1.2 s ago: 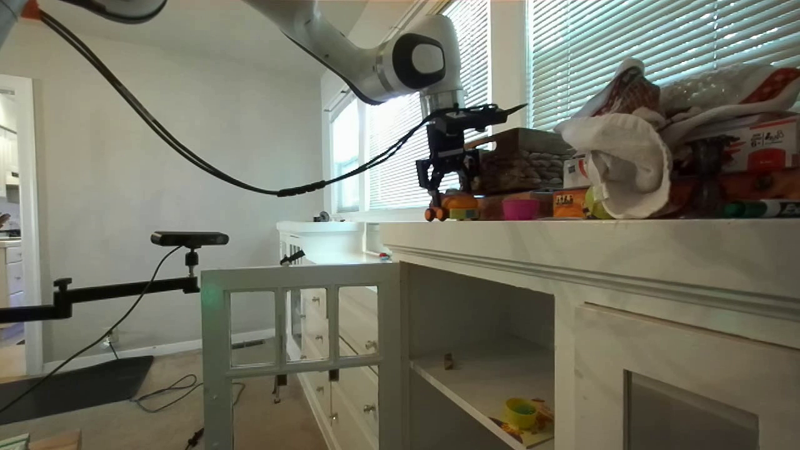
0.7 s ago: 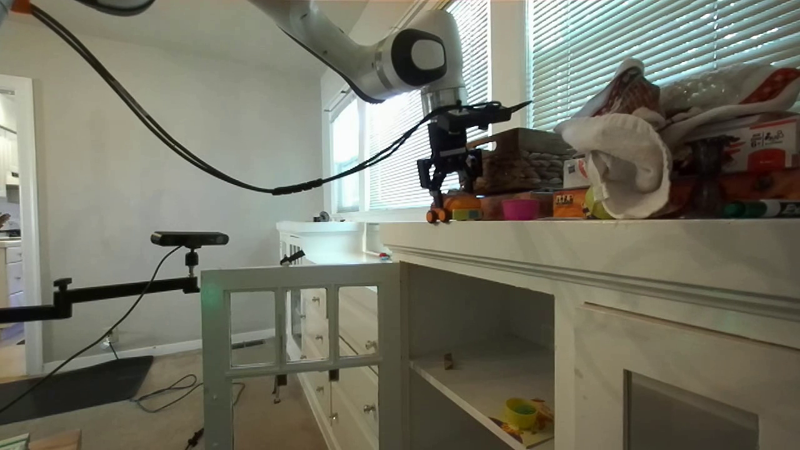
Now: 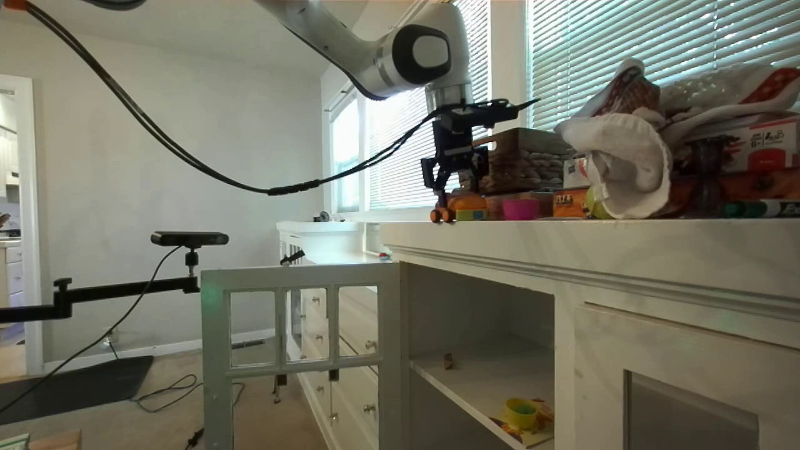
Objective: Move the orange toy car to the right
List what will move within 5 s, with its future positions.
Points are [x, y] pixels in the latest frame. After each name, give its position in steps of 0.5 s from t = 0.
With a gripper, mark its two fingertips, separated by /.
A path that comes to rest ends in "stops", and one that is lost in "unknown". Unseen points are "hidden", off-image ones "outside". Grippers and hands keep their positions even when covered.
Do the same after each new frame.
gripper: [475, 199]/[446, 207] [479, 199]/[449, 207] [479, 197]/[450, 205] [483, 192]/[453, 201] [487, 192]/[458, 202] [489, 190]/[455, 202] [483, 188]/[447, 199] [441, 170]/[406, 177] [416, 157]/[381, 163] [418, 157]/[383, 163] [418, 163]/[378, 172]

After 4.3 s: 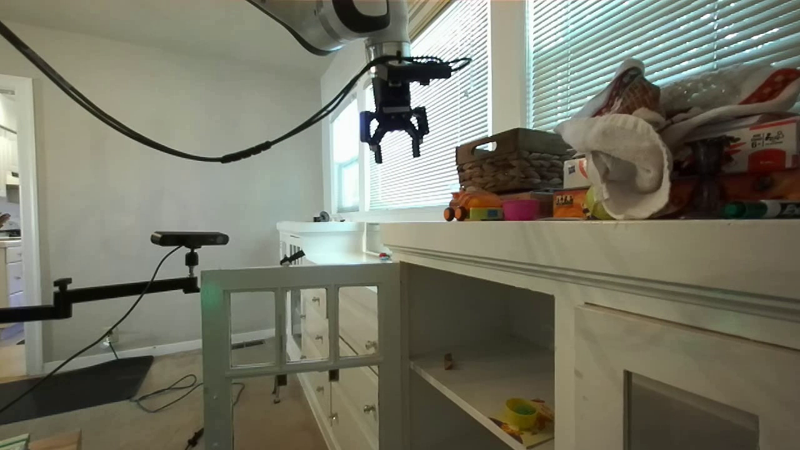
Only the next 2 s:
gripper: [416, 157]/[382, 163] [425, 156]/[386, 166] [403, 175]/[362, 182] stops

